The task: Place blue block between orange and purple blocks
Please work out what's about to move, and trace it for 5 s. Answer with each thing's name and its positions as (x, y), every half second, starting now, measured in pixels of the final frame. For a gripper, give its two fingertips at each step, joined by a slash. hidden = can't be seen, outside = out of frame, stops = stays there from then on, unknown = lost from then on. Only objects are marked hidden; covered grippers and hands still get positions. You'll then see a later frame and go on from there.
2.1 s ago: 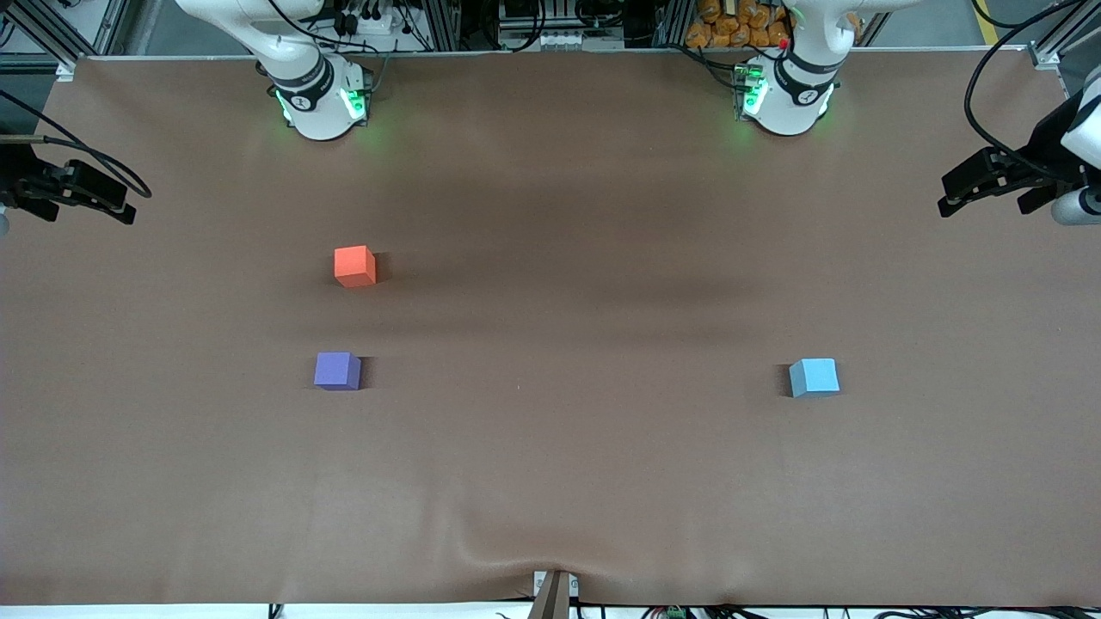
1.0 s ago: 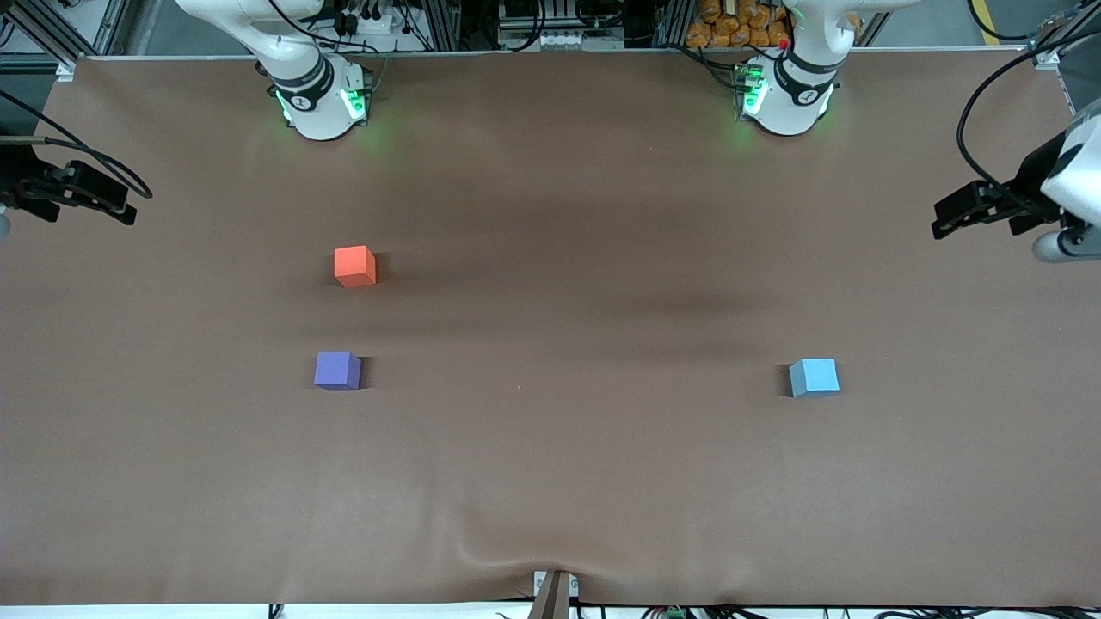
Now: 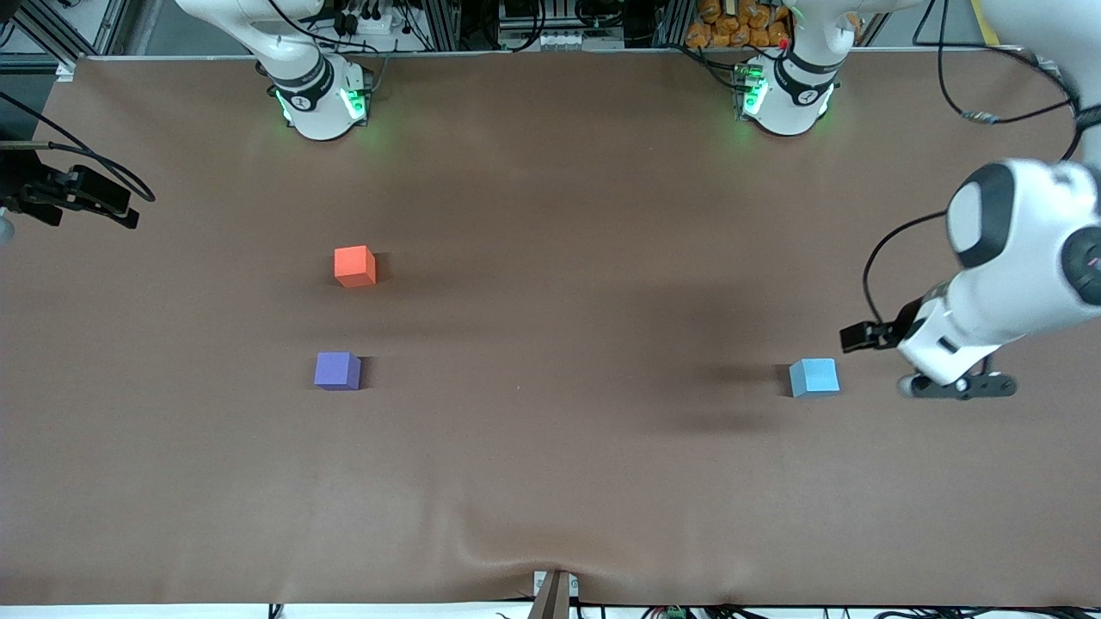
blue block: (814, 377) (814, 377) (814, 377) (792, 379) (770, 381) hidden hidden hidden hidden (523, 297) (523, 297)
robot's left gripper: (846, 349)/(902, 348) (812, 373)/(862, 372) (801, 380)/(848, 379) (797, 377)/(836, 376) (782, 381)/(808, 382) (665, 356)/(694, 358) (580, 332)/(608, 333) (519, 305)/(545, 304) (509, 296)/(537, 294) (521, 308)/(569, 300) (688, 334)/(747, 313)
robot's right gripper: (63, 220)/(135, 222) (64, 220)/(135, 222) (67, 220)/(138, 222) (69, 221)/(140, 222) (72, 222)/(143, 223) (75, 222)/(145, 223) (94, 223)/(164, 225) (170, 241)/(237, 240) (265, 252)/(330, 254) (346, 269)/(405, 268) (437, 285)/(489, 280)

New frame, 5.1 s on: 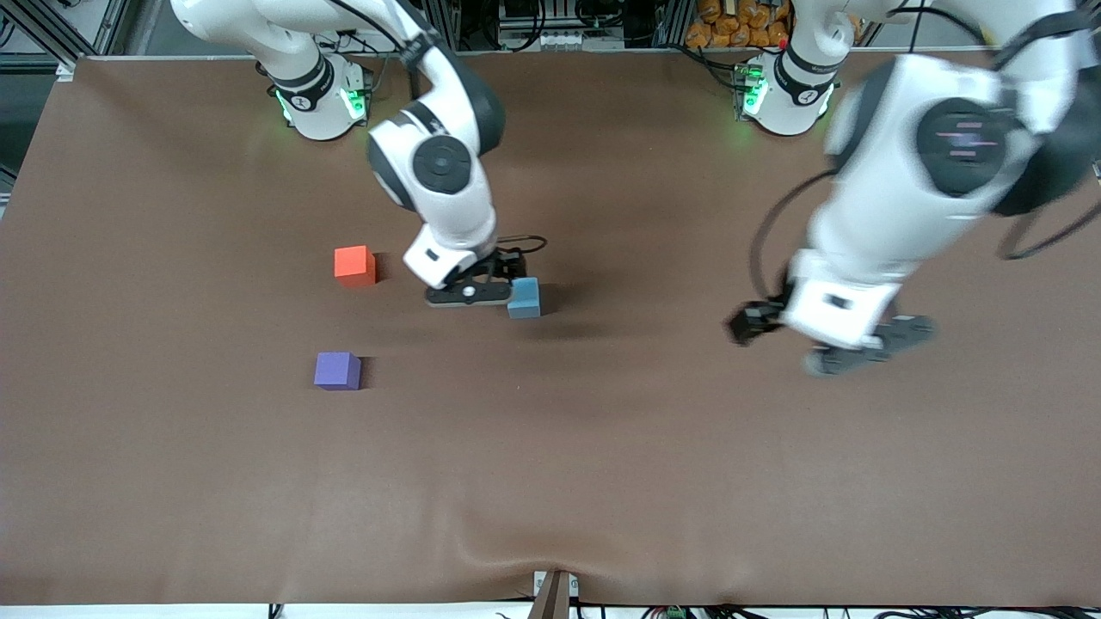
blue block: (523, 297) hidden hidden hidden hidden hidden hidden (416, 309) (388, 308) (358, 307) (346, 309)
robot's left gripper: (745, 338)/(806, 317) (893, 331)/(959, 316) (918, 314)/(984, 302) (914, 276)/(982, 266) (906, 264)/(976, 258) (936, 261)/(1007, 252) (973, 251)/(1044, 241) (951, 228)/(1024, 222) (949, 228)/(1022, 222) (939, 225)/(1013, 221) (938, 228)/(1011, 223)
robot's right gripper: (458, 286)/(509, 283) (502, 295)/(548, 298) (516, 308)/(562, 311) (509, 305)/(555, 308) (501, 300)/(545, 301) (503, 297)/(540, 298) (501, 303)/(528, 307) (404, 306)/(433, 308) (297, 301)/(326, 300) (320, 302)/(347, 301) (320, 310)/(345, 309)

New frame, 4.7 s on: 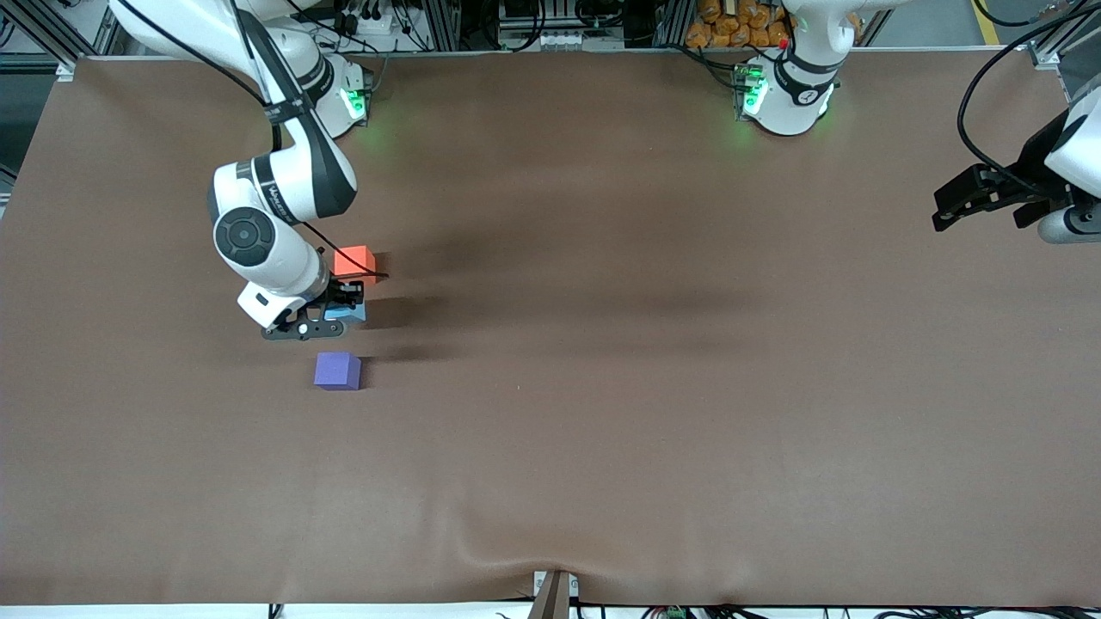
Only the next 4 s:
robot's left gripper: (939, 225)/(1013, 221) (937, 229)/(1010, 225) (937, 228)/(1010, 224) (938, 226)/(1011, 222) (942, 222)/(1015, 217) (957, 216)/(1033, 210) (937, 204)/(1013, 201) (926, 199)/(1002, 197) (908, 182)/(983, 181)
robot's right gripper: (324, 306)/(349, 305) (322, 314)/(347, 313) (328, 319)/(352, 318) (316, 320)/(356, 318) (280, 315)/(331, 314) (176, 315)/(237, 310) (100, 253)/(169, 245) (81, 203)/(153, 199) (81, 202)/(149, 199)

